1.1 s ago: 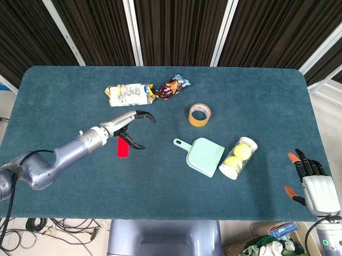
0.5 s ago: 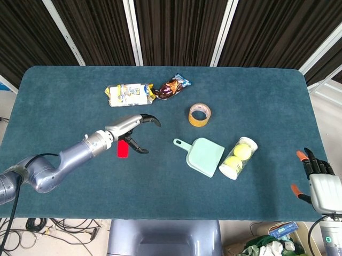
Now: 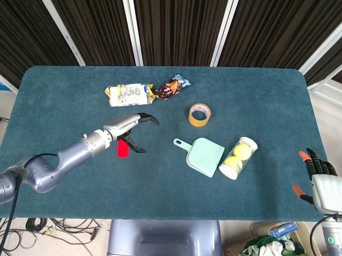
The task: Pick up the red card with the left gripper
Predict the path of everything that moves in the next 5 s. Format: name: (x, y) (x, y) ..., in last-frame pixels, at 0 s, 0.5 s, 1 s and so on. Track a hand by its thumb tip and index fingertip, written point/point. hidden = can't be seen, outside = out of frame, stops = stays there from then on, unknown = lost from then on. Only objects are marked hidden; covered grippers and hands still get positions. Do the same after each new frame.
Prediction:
left robot hand: (145, 151)/(158, 124) (116, 134)/(129, 110) (110, 134)/(116, 119) (119, 138)/(123, 128) (123, 140)/(126, 133) (125, 141)/(128, 135) (125, 140)/(128, 135) (125, 139)/(127, 136) (123, 140)/(125, 137) (120, 140)/(122, 138) (112, 146)/(114, 145)

